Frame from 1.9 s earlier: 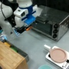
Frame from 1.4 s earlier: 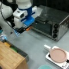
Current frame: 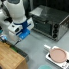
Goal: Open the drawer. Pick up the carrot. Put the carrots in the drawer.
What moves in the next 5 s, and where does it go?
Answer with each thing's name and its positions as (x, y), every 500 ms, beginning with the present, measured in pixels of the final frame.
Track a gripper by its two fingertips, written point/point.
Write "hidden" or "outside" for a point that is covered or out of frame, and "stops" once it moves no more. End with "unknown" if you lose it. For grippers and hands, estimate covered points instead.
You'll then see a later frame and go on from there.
gray fabric drawer: (14, 52) (14, 52) (14, 52) (14, 52) (14, 52) (14, 52) (14, 52) (14, 52) (14, 52) (15, 51) (17, 50)
gripper: (21, 40)/(28, 34) (19, 43)/(26, 37) (18, 45)/(25, 38) (18, 46)/(26, 40) (16, 46)/(24, 39) (13, 45)/(21, 39) (14, 48)/(22, 42) (14, 48)/(22, 42) (16, 48)/(23, 42) (18, 46)/(25, 40) (19, 44)/(26, 39)

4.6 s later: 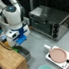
gray fabric drawer: (15, 51) (17, 50) (18, 49) (19, 48) stops
gripper: (18, 46)/(25, 40) (20, 44)/(27, 38) (22, 42)/(29, 37) (23, 41)/(30, 36) (24, 41)/(30, 36) (21, 43)/(28, 37) (22, 41)/(30, 36) (23, 41)/(30, 36) (24, 42)/(32, 36) (24, 42)/(32, 36) (25, 43)/(32, 37)

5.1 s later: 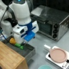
gripper: (26, 44)/(33, 38) (27, 46)/(35, 40) (27, 48)/(35, 42) (29, 49)/(36, 43) (32, 55)/(40, 48) (34, 57)/(41, 50) (35, 60)/(42, 53) (35, 62)/(42, 55) (36, 64)/(43, 57) (37, 67)/(44, 59) outside/(46, 63)

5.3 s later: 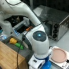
gripper: outside/(46, 64) outside/(47, 64) outside/(47, 65) outside/(48, 66) outside/(48, 66) outside/(48, 68) outside outside outside outside outside

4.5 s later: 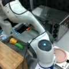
gripper: outside outside outside outside outside outside outside outside outside outside outside/(47, 67)

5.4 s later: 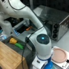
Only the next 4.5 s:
orange carrot: hidden hidden (47, 61) (47, 61) (48, 60) (47, 57) (44, 52) (41, 47) (40, 45) (38, 44)
gripper: outside/(46, 66) (43, 65)/(45, 62) (43, 61)/(45, 58) (42, 61)/(45, 58) (43, 61)/(45, 58) (42, 57)/(45, 54) (40, 54)/(43, 51) (36, 48)/(39, 45) (36, 47)/(38, 44) (33, 45)/(36, 43)

